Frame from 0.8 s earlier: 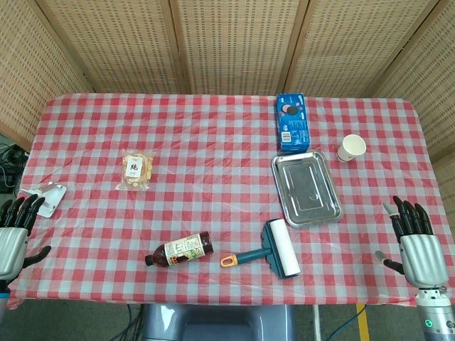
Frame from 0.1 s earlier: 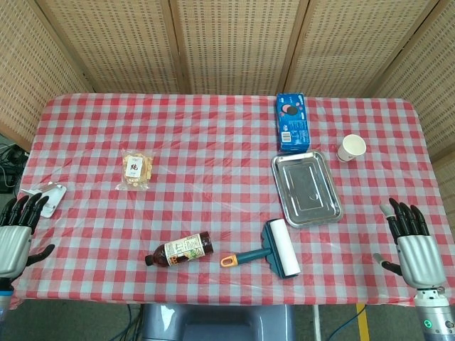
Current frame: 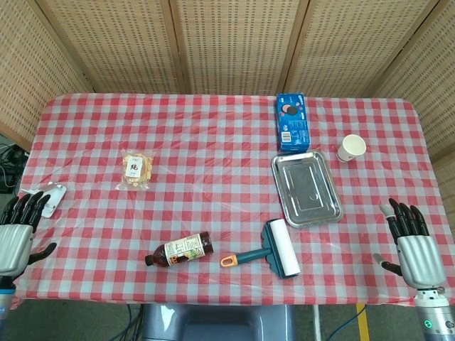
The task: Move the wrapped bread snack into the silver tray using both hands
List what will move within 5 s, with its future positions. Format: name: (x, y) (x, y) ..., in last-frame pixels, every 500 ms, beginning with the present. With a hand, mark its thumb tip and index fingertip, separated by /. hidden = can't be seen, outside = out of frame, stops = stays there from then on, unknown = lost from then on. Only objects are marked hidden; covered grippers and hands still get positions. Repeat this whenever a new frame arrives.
wrapped bread snack: (136, 170) (136, 170) (136, 170) (136, 170) (136, 170) (146, 163) (197, 160) (227, 172) (252, 183) stops
left hand: (55, 244)/(50, 195) (79, 218)/(79, 170) (106, 191)/(113, 144) (117, 190)/(126, 147) (125, 184)/(136, 151) (135, 175)/(146, 146) (183, 170)/(198, 140) (207, 176)/(224, 142) (216, 178)/(234, 139) (155, 177)/(163, 131) (97, 205)/(94, 156)
right hand: (375, 255)/(380, 205) (373, 255)/(378, 206) (373, 254)/(378, 205) (373, 254)/(378, 205) (374, 254)/(378, 205) (375, 254)/(379, 204) (380, 251)/(387, 201) (386, 251)/(395, 201) (390, 251)/(399, 201) (380, 253)/(385, 203) (366, 243)/(370, 195)

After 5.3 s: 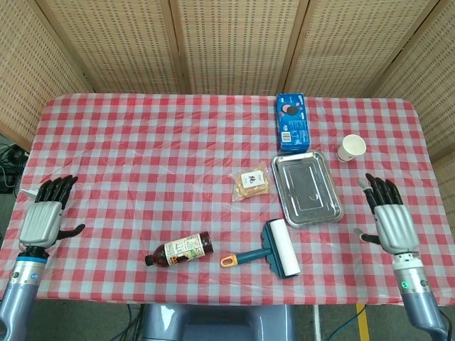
wrapped bread snack: (252, 183) (252, 183) (252, 183) (251, 183) (252, 180) (255, 175) (288, 170) (307, 164) (322, 172) (321, 177) (319, 182)
silver tray: (306, 189) (306, 189) (306, 189) (306, 189) (306, 189) (306, 189) (323, 186) stops
left hand: (84, 225)/(77, 178) (81, 224)/(71, 175) (78, 223)/(67, 175) (77, 222)/(66, 173) (76, 221)/(65, 172) (75, 220)/(63, 171) (76, 221)/(65, 172) (76, 221)/(65, 172) (78, 223)/(67, 173) stops
right hand: (355, 230)/(360, 181) (288, 211)/(275, 163) (251, 204)/(236, 164) (247, 202)/(236, 167) (252, 196)/(244, 165) (259, 188)/(252, 157) (291, 184)/(287, 151) (311, 178)/(309, 144) (325, 184)/(326, 150) (330, 184)/(334, 145) (337, 180)/(343, 134)

